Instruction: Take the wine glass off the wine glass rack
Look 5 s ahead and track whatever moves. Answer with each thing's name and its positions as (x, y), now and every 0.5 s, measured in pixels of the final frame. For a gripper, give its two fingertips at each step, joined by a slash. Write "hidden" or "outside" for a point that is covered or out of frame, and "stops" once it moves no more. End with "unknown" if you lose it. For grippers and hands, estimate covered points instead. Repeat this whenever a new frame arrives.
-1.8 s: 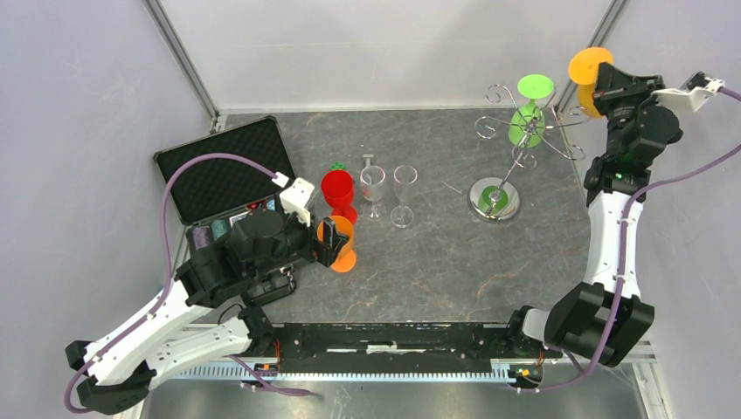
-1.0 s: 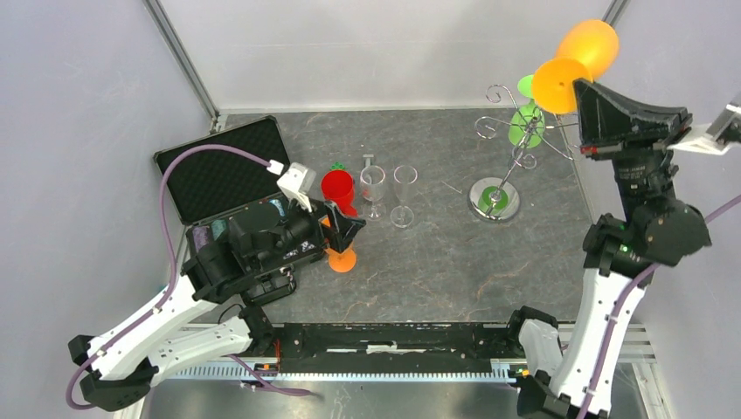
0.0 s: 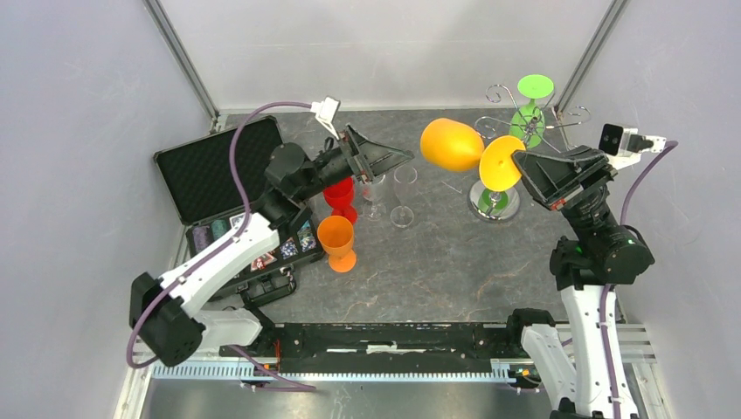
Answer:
yellow plastic wine glass: (469, 150) (460, 158) (450, 163) (433, 166) (402, 178) (375, 223) (374, 236) (375, 244) stops
robot's left gripper: (406, 155)/(412, 153) (416, 148)/(406, 147) (418, 163)/(415, 163) (414, 175)/(414, 175) (389, 183)/(389, 183) (378, 233)/(378, 233) (384, 242)/(384, 242) (382, 249)/(385, 252) (373, 224)/(397, 248) (351, 203)/(380, 229) (348, 197)/(379, 220)
robot's right gripper: (513, 148)/(513, 148) (516, 150)/(516, 150) (501, 151)/(501, 151) (496, 146)/(488, 150) (496, 144)/(495, 149) (494, 146)/(494, 151) (491, 151)/(493, 156) (521, 139)/(529, 142) (518, 125)/(532, 131) (529, 86)/(552, 97) (556, 81)/(566, 93)

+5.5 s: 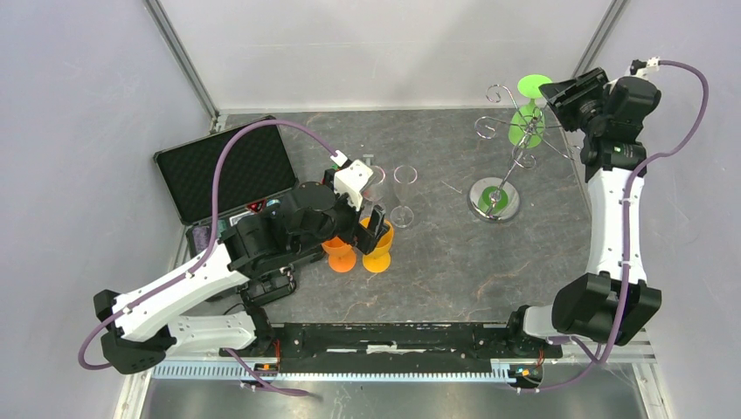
green plastic wine glass: (530, 111) (530, 111) (536, 106) (542, 101) (552, 100) (534, 101) (521, 82) (523, 52) (516, 55) (484, 128) (475, 156)
robot's left gripper: (357, 202)/(387, 226) (357, 201)/(387, 225) (357, 201)/(387, 225) (357, 201)/(386, 225) (356, 201)/(386, 225) (356, 200)/(386, 224) (357, 201)/(387, 224) (361, 198)/(391, 219) (372, 172)/(391, 177) (379, 139)/(386, 138) (423, 140)/(417, 135)
robot's right gripper: (544, 87)/(551, 99) (544, 85)/(549, 97) (548, 88)/(548, 88) (553, 84)/(553, 84) (565, 85)/(565, 85) (547, 85)/(547, 85) (539, 73)/(539, 73) (542, 53)/(542, 53) (544, 73)/(544, 73) (526, 154)/(526, 154) (521, 178)/(521, 178)

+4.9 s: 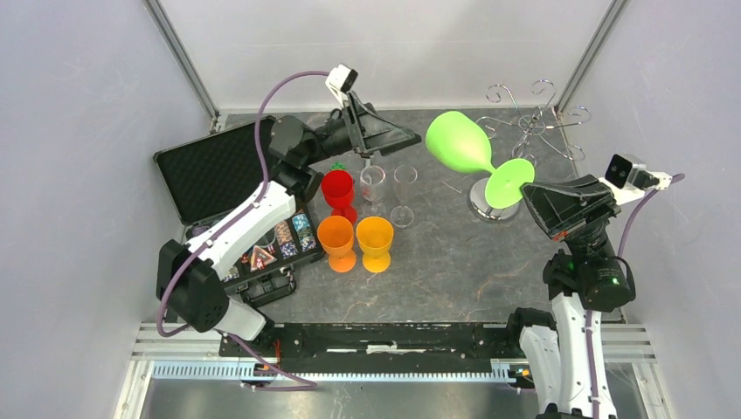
green plastic wine glass: (476, 156) (467, 155) (456, 153) (442, 169) (414, 219) (416, 240) (415, 245) stops
robot's left gripper: (420, 136)/(414, 131) (432, 146)/(425, 143) (427, 145)/(427, 145) (425, 165)/(425, 165) (417, 220)/(417, 220) (426, 245)/(426, 245) (425, 244)/(429, 248) (418, 226)/(437, 243) (352, 185)/(390, 205) (211, 192)/(249, 196) (199, 195)/(239, 196)
robot's right gripper: (522, 179)/(522, 179) (517, 174)/(517, 174) (510, 165)/(510, 165) (511, 152)/(513, 157) (544, 153)/(560, 161) (546, 159)/(564, 169) (546, 161)/(563, 170) (543, 161)/(562, 170) (538, 160)/(569, 172) (581, 165)/(618, 185) (586, 166)/(624, 188)

